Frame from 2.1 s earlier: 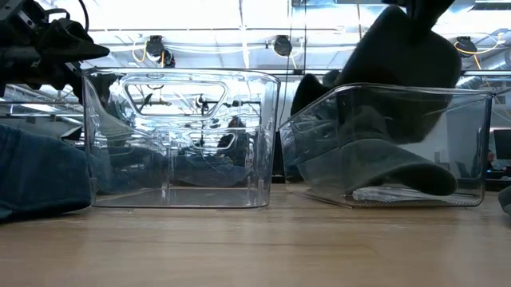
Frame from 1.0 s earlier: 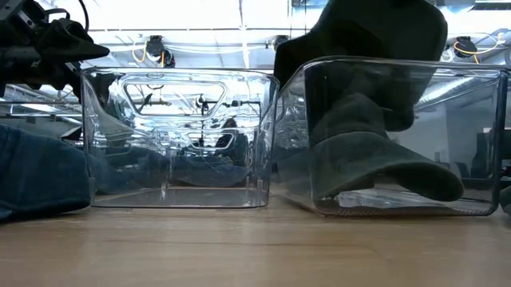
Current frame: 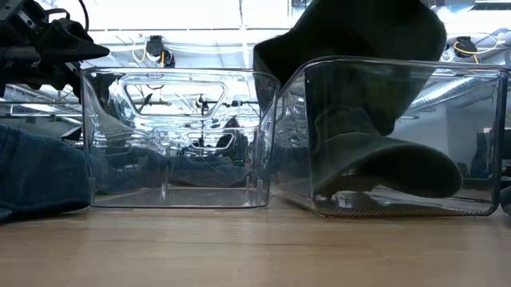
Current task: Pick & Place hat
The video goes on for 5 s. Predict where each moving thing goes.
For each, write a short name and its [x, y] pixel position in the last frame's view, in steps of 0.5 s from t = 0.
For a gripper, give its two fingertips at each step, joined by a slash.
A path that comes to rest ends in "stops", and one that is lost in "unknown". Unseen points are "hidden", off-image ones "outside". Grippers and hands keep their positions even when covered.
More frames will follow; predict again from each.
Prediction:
dark green cap: [355, 56] [383, 44] [415, 57] [415, 57] [416, 51] [421, 33] [425, 14] [355, 20] [350, 36] [358, 58] [360, 70]
robot's right gripper: [394, 10]/[388, 16] outside outside [399, 4]/[362, 36] [380, 52]/[349, 67] [399, 40]/[395, 42] outside outside outside outside outside

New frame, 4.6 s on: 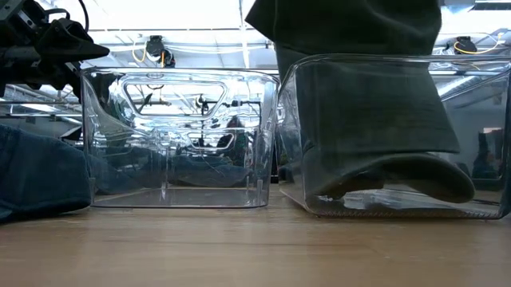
dark green cap: [359, 62] [360, 72] [361, 80] [359, 88] [358, 94] [358, 95] [358, 96] [358, 97] [358, 98] [359, 101] [365, 112]
robot's right gripper: outside outside outside [354, 40]/[354, 40] [352, 65]/[352, 65] [347, 69]/[347, 69] [345, 68]/[343, 70] [341, 49]/[340, 55] outside/[310, 5] [281, 37]/[281, 37] [308, 106]/[308, 106]

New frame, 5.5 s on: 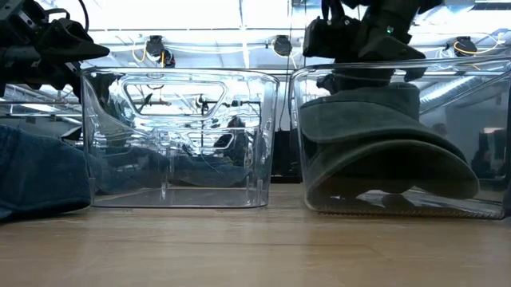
clear plastic bin: [407, 138] [407, 138] [407, 138] [413, 137] [416, 137] [419, 136] [418, 136] [418, 136] [414, 136] [406, 136] [406, 136]
dark green cap: [375, 120] [375, 114] [375, 116] [385, 130] [389, 127] [393, 120] [393, 118] [393, 118] [386, 118] [377, 117] [377, 117]
dark green cap: [387, 156] [387, 156] [387, 156] [396, 162] [401, 162] [407, 160] [406, 160] [406, 160] [400, 160] [391, 159] [391, 159]
robot's right gripper: [317, 133]/[317, 133] [321, 79]/[321, 79] [333, 98]/[333, 98] [349, 145]/[349, 145] [354, 158]/[354, 158] [330, 94]/[330, 94] [366, 39]/[366, 39] [431, 100]/[431, 100] [409, 145]/[409, 145] [396, 128]/[396, 128] outside/[506, 60]

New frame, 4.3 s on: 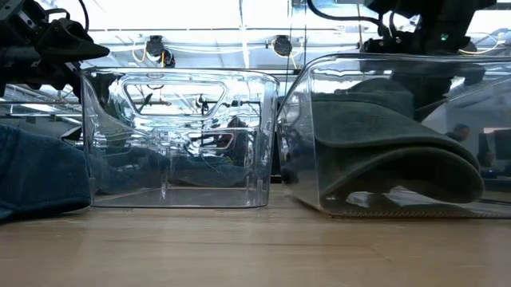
dark green cap: hidden hidden hidden hidden hidden hidden hidden hidden hidden [497, 33] [489, 8]
robot's right gripper: [383, 140]/[383, 140] [464, 71]/[464, 71] outside outside outside outside outside outside outside outside outside

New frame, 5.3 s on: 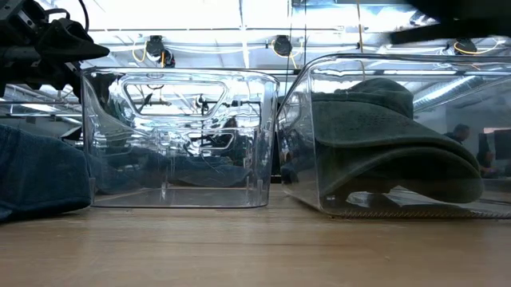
dark green cap: [461, 11] [383, 11] [356, 13] [356, 13] [368, 11] [411, 8] [411, 2] [356, 27] [357, 26] [362, 37] [366, 54]

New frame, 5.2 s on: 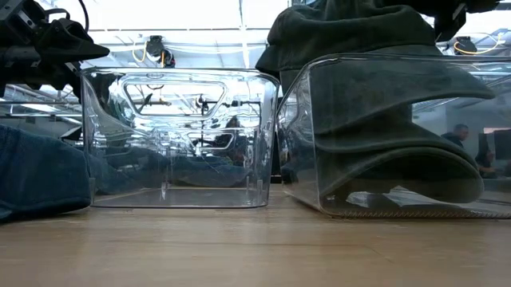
dark green cap: [367, 61] [368, 60] [369, 58] [369, 58] [369, 61] [388, 69] [390, 73] [382, 75] stops
robot's right gripper: outside outside outside outside [360, 18]/[360, 18] [362, 112]/[362, 112] [344, 61]/[344, 61] outside outside [394, 4]/[394, 4] [396, 28]/[396, 28]

